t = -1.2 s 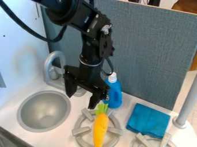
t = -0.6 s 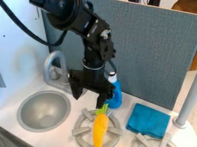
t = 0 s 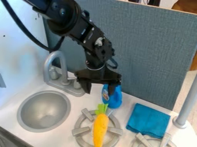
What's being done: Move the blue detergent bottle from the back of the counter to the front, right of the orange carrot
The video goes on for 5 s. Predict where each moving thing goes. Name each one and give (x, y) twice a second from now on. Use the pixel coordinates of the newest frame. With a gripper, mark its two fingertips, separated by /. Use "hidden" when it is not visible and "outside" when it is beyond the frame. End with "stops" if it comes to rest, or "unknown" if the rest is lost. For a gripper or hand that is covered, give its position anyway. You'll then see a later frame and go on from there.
blue detergent bottle: (112, 93) (112, 93) (112, 93) (112, 92) (111, 92) (111, 89) (110, 86) (119, 96) (131, 103) (129, 123) (127, 137)
black robot gripper: (89, 94)/(110, 95) (96, 89)/(117, 87) (102, 85)/(120, 81) (103, 85)/(120, 80) (102, 87)/(118, 81) (103, 83)/(116, 78) (104, 79)/(115, 75) (113, 86)/(125, 85) (124, 90)/(137, 91) (124, 109)/(138, 113) (123, 123)/(137, 129)

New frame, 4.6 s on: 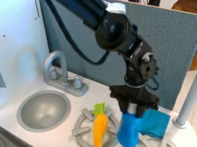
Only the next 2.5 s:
blue detergent bottle: (129, 127) (127, 138) (127, 141) (126, 143) (123, 144) (120, 145)
black robot gripper: (124, 113)/(139, 118) (123, 124)/(137, 130) (122, 129)/(136, 135) (121, 132)/(134, 138) (114, 135)/(130, 141) (109, 139)/(126, 145)

